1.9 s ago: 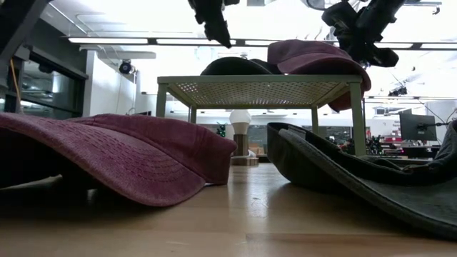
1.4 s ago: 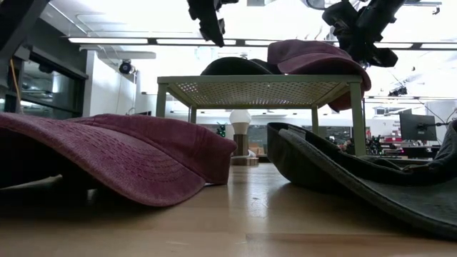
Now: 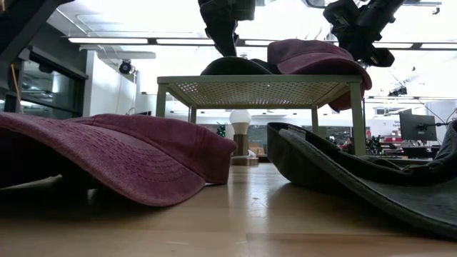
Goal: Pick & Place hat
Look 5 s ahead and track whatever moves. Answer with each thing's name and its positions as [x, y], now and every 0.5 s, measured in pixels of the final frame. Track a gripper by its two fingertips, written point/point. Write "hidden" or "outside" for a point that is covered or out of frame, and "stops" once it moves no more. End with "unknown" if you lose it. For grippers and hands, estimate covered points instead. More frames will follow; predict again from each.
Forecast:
black visor hat: [241, 69] [240, 71] [226, 73] [215, 72] [215, 67] [218, 63] [221, 61] [220, 63] stops
robot's left gripper: [234, 65]/[233, 61] [233, 72]/[232, 69] [217, 74]/[217, 74] [206, 75]/[206, 75] [208, 69]/[208, 69] [213, 55]/[213, 55] [219, 55]/[219, 55] [217, 56]/[217, 55] [216, 58]/[218, 53] [220, 49]/[222, 45] [242, 41]/[244, 37]
robot's right gripper: [331, 70]/[331, 70] [331, 69]/[331, 69] [330, 69]/[330, 69] [330, 68]/[330, 68] [330, 68]/[330, 68] [330, 68]/[330, 68] [330, 68]/[330, 68] [329, 68]/[329, 68] [329, 68]/[329, 68] [318, 58]/[318, 58] [317, 57]/[317, 57]

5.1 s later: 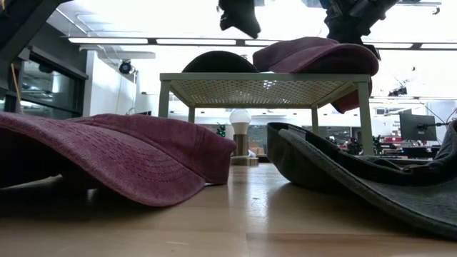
maroon visor hat: [319, 68] [319, 68] [319, 68] [320, 68] [316, 67] [312, 67] [308, 66] [306, 67] [318, 74] [351, 98] [396, 142]
robot's left gripper: [252, 36]/[255, 31] [263, 35]/[266, 27] [255, 51]/[263, 34] [254, 65]/[263, 49] [259, 55]/[261, 52] [259, 50]/[259, 50] [249, 49]/[249, 49] [247, 50]/[247, 50] [246, 52]/[247, 50] [243, 55]/[248, 48] [242, 55]/[248, 49]
robot's right gripper: [317, 57]/[317, 57] [317, 57]/[317, 57] [318, 57]/[318, 57] [318, 57]/[318, 57] [318, 57]/[318, 57] [318, 57]/[318, 57] [317, 57]/[317, 57] [322, 40]/[323, 40] [346, 51]/[346, 51] stops

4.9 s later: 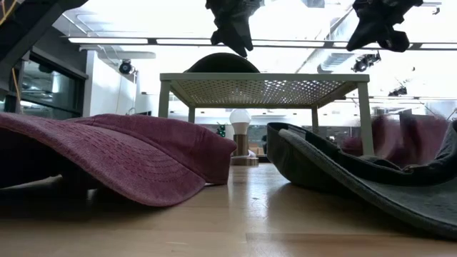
maroon visor hat: [396, 141] [393, 143] [390, 144] [388, 145] [388, 144] [388, 143] [381, 89] [361, 23] [345, 2] [341, 0] [340, 0]
robot's left gripper: [243, 55]/[248, 48] [236, 43]/[240, 37] [231, 42]/[235, 36] [229, 43]/[234, 37] [229, 43]/[234, 37] [229, 43]/[234, 37] [235, 40]/[239, 33] [266, 14]/[269, 7] outside outside outside
robot's right gripper: [346, 48]/[347, 49] [364, 67]/[364, 67] [363, 91]/[366, 95] [343, 109]/[351, 114] [344, 125]/[351, 128] [354, 118]/[354, 119] [363, 52]/[363, 52] outside outside outside outside

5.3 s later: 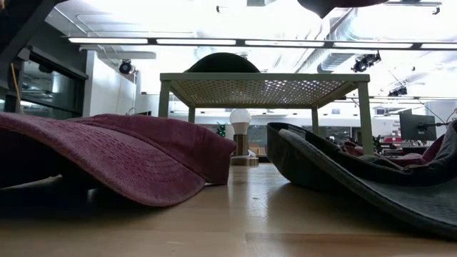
black visor hat: [222, 66] [222, 66] [222, 66] [222, 66] [222, 66] [222, 66] [222, 66] [222, 66] [206, 73] [190, 80] [190, 80]
maroon visor hat: [342, 0] [342, 0] [343, 0] [344, 0] [341, 0] [336, 0] [319, 15] [301, 30] [299, 26] [297, 23] [300, 14]

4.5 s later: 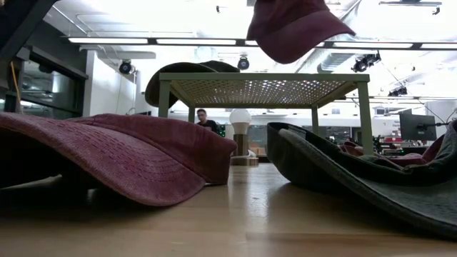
maroon visor hat: [297, 23] [300, 14] [307, 8] [323, 5] [325, 9] [308, 26] [298, 43] [298, 52] [301, 59] [305, 63] [306, 64]
robot's right gripper: outside outside outside outside outside outside [297, 17]/[297, 17] [301, 33]/[301, 34] [303, 45]/[303, 45] [300, 54]/[300, 54] [298, 63]/[298, 65]

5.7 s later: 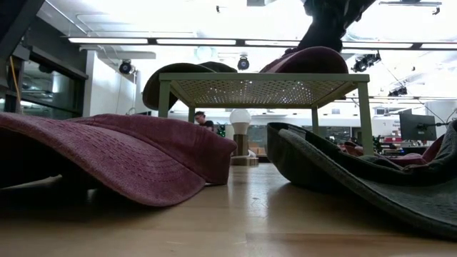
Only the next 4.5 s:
robot's left gripper: outside outside [204, 20]/[206, 16] [193, 28]/[195, 24] [187, 35]/[189, 32] [186, 37]/[188, 34] [188, 35]/[189, 32] stops
robot's right gripper: [297, 49]/[299, 58] [315, 31]/[317, 39] outside outside outside/[265, 1] [221, 30]/[226, 41] [210, 46]/[219, 57] [212, 53]/[222, 65] [212, 61]/[223, 73] [213, 62]/[219, 70]

